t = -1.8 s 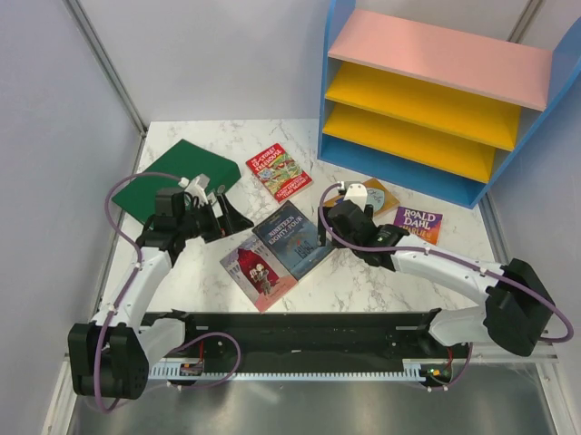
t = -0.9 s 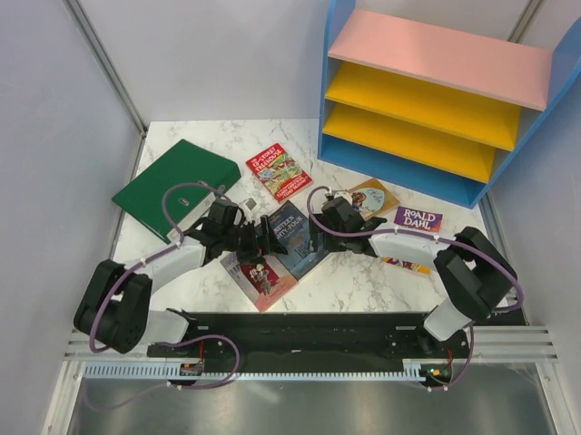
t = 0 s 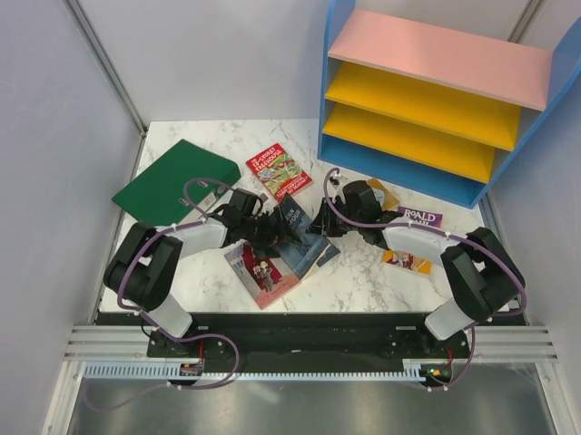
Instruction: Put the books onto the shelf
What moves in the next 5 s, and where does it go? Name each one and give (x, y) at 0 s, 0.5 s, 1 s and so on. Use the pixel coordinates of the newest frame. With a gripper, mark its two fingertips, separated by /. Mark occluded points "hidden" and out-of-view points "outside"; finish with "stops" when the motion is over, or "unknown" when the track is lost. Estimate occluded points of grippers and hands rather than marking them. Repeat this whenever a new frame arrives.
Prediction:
blue Nineteen Eighty-Four book: (298, 237) (300, 236) (302, 228) (309, 223) (319, 217) (325, 205) (330, 194) (332, 191) (331, 182) (331, 185) (332, 190)
robot's left gripper: (279, 255)/(300, 243) (275, 253)/(296, 241) (278, 242)/(295, 231) (298, 225)/(299, 224) (309, 210)/(310, 208) (318, 192)/(318, 191) (323, 187)/(323, 186) (325, 186)/(325, 185) (324, 177)/(324, 175) (324, 179)/(323, 178) (325, 184)/(324, 182)
robot's right gripper: (307, 231)/(312, 231) (317, 230)/(317, 230) (319, 212)/(320, 212) (320, 221)/(322, 222) (329, 229)/(345, 236) (342, 219)/(360, 227) (338, 224)/(350, 232) (340, 223)/(347, 229) (339, 226)/(350, 235) (339, 218)/(347, 226) (341, 219)/(349, 227)

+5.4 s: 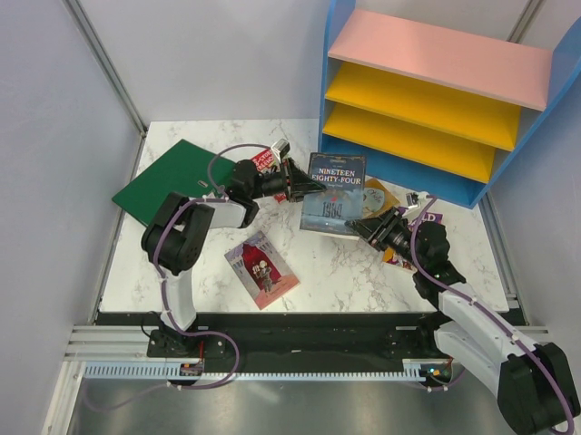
blue Nineteen Eighty-Four book: (333, 196) (339, 197) (339, 182) (343, 116) (378, 63) (425, 25) (426, 23) (420, 28) (417, 37) stops
robot's left gripper: (327, 190)/(327, 188) (333, 195)/(334, 193) (315, 196)/(321, 191) (288, 247)/(301, 241) (286, 270)/(302, 268) (286, 279)/(303, 279) (285, 282)/(303, 281) (285, 283)/(304, 282) (285, 284)/(303, 283) (284, 285)/(303, 285) (295, 261)/(317, 257)
robot's right gripper: (346, 223)/(349, 226) (343, 225)/(345, 228) (339, 212)/(341, 213) (343, 139)/(347, 140) (391, 72)/(394, 74) (427, 40)/(428, 44) (426, 42)/(426, 46) (428, 27)/(429, 49) (430, 50)/(434, 74) (431, 66)/(440, 88) (361, 185)/(381, 197)

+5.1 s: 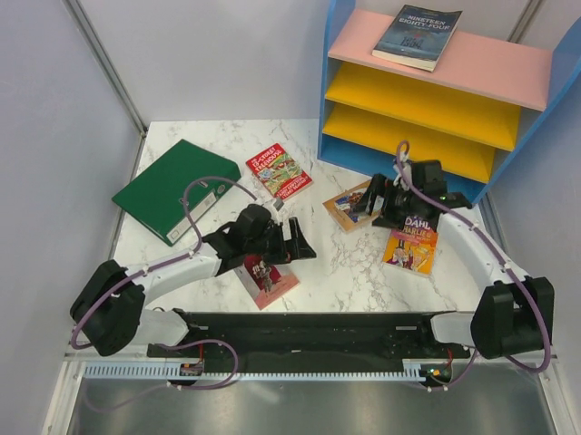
purple and orange Roald Dahl book: (412, 241) (412, 241) (412, 241) (412, 241) (410, 239) (407, 237) (402, 238) (378, 246) (363, 260) (366, 277) (374, 282)
robot's left gripper: (291, 259)/(313, 253) (278, 249)/(302, 239) (325, 247)/(349, 242) (364, 243)/(386, 239) (368, 251)/(391, 247) (365, 254)/(388, 250) (335, 246)/(353, 238) (346, 240)/(359, 232) (344, 257)/(355, 248) (350, 266)/(360, 258) (352, 273)/(361, 266)
robot's right gripper: (351, 212)/(372, 223) (347, 240)/(371, 252) (403, 231)/(428, 250) (419, 248)/(442, 269) (416, 236)/(426, 245) (411, 244)/(413, 245) (396, 232)/(396, 232) (367, 231)/(367, 231) (340, 242)/(343, 244) (362, 254)/(380, 265) (374, 283)/(395, 298)

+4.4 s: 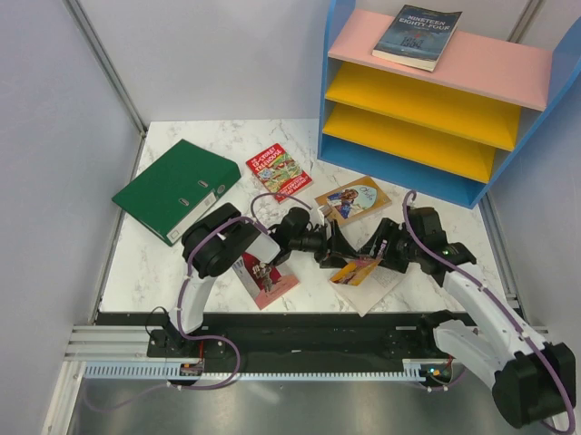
purple and orange Roald Dahl book: (365, 276) (373, 282) (372, 274) (365, 257) (358, 239) (353, 214) (348, 189) (348, 188) (349, 174) (354, 123) (376, 58)
robot's left gripper: (349, 265)/(359, 257) (351, 272)/(361, 264) (362, 277)/(373, 271) (365, 275)/(367, 274) (352, 243)/(353, 242) (345, 211)/(346, 210) (349, 202)/(350, 201) (350, 203)/(350, 202) (327, 217)/(332, 208) (299, 240)/(306, 230) (300, 258)/(309, 250)
robot's right gripper: (358, 252)/(376, 262) (374, 282)/(395, 296) (372, 285)/(394, 300) (364, 260)/(385, 272) (363, 230)/(386, 243) (351, 210)/(367, 221) (350, 214)/(363, 225) (359, 217)/(360, 217) (360, 213)/(362, 214) (365, 161)/(367, 161) (392, 78)/(395, 80)

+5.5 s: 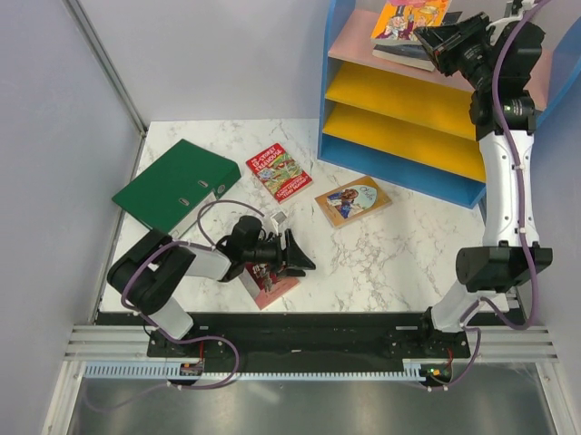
purple and orange Roald Dahl book: (415, 7) (423, 3) (416, 12) (414, 20) stops
robot's left gripper: (305, 273)/(315, 266) (310, 277)/(319, 272) (311, 277)/(320, 273) (310, 278)/(319, 274) (309, 280)/(318, 276) (309, 275)/(320, 269) (275, 235)/(294, 225) (262, 218)/(282, 205) (264, 219)/(284, 205) (263, 215)/(281, 201) (264, 208)/(281, 192)
robot's right gripper: (420, 31)/(420, 34) (425, 27)/(425, 30) (419, 42)/(419, 46) (422, 29)/(423, 50) (435, 28)/(436, 59) (430, 90)/(442, 116) (390, 216)/(410, 233) (344, 213)/(367, 224) (320, 175)/(339, 181) (297, 175)/(315, 180) (294, 170)/(301, 173)

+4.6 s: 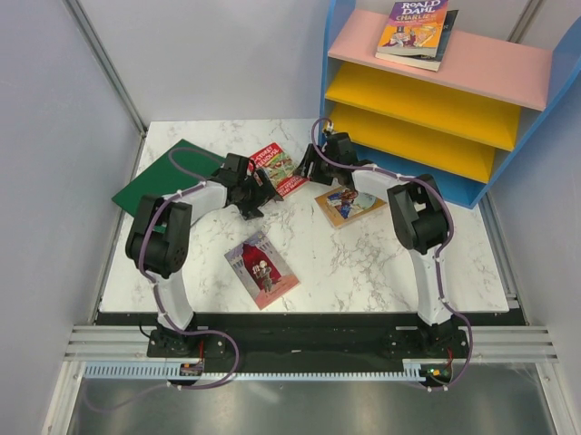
red Treehouse book: (276, 171) (274, 171) (273, 171) (272, 171) (273, 177) (274, 182) (277, 198) (291, 222) (299, 231) (298, 235) (297, 239)
robot's left gripper: (263, 214)/(281, 199) (262, 207)/(279, 191) (262, 196)/(278, 181) (263, 195)/(279, 179) (265, 195)/(279, 179) (265, 195)/(279, 180) (259, 218)/(275, 203) (259, 231)/(273, 217) (267, 266)/(282, 253) (272, 268)/(284, 253) (279, 263)/(290, 248)
robot's right gripper: (297, 174)/(311, 178) (294, 170)/(302, 173) (294, 169)/(303, 172) (295, 172)/(305, 176) (296, 173)/(304, 177) (299, 174)/(300, 174) (297, 192)/(298, 192) (310, 216)/(310, 217) (316, 222)/(316, 222) (316, 229)/(316, 229) (312, 230)/(313, 231)

